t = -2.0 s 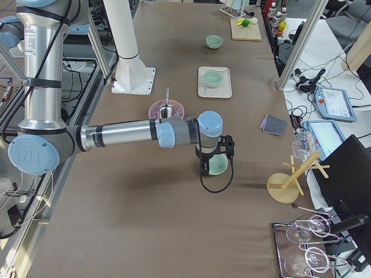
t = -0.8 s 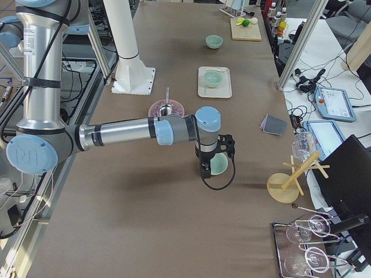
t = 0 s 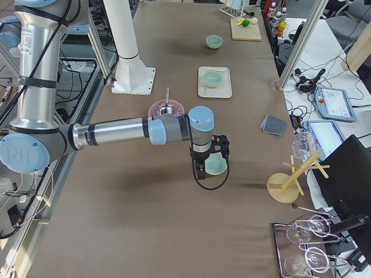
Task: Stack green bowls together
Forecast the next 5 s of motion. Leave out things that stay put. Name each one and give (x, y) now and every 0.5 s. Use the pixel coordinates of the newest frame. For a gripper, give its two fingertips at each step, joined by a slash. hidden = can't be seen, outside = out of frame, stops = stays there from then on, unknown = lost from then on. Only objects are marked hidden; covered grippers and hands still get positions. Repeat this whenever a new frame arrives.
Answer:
green bowl: (214, 164) (214, 164) (214, 164) (214, 164) (214, 164) (214, 155) (216, 132) (221, 91) (216, 79) (214, 74) (213, 76)
robot's left gripper: outside outside outside outside outside outside outside (210, 7)/(209, 11) (214, 22)/(213, 26) (215, 30)/(214, 34) (215, 32)/(213, 36)
robot's right gripper: (199, 159)/(200, 177) (196, 160)/(197, 178) (209, 163)/(210, 180) (215, 164)/(216, 180) (214, 165)/(214, 177) (212, 167)/(212, 172) (217, 143)/(217, 143) (218, 96)/(218, 97) (211, 80)/(211, 81) (211, 79)/(211, 79) (210, 77)/(210, 78)

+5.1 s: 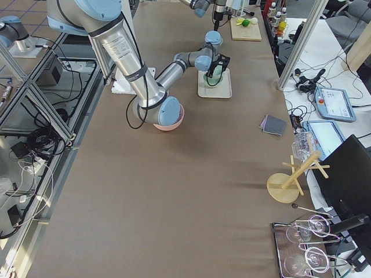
green bowl: (214, 42) (214, 42) (213, 42) (214, 51) (214, 59) (214, 67) (213, 74) stops
robot's left gripper: (215, 32)/(213, 36) (213, 36)/(212, 39) (212, 40)/(212, 41) (215, 44)/(215, 44) (212, 57)/(212, 57) (211, 63)/(211, 64) (213, 64)/(214, 66) (216, 51)/(218, 55) (213, 27)/(212, 31) (209, 6)/(206, 11) (205, 1)/(203, 6)
robot's right gripper: (211, 77)/(210, 78) (212, 77)/(212, 78) (216, 71)/(213, 79) (223, 78)/(217, 90) (223, 105)/(220, 120) (218, 129)/(217, 144) (216, 134)/(216, 150) (217, 135)/(217, 151) (220, 147)/(221, 164) (218, 161)/(220, 179) (217, 168)/(219, 187)

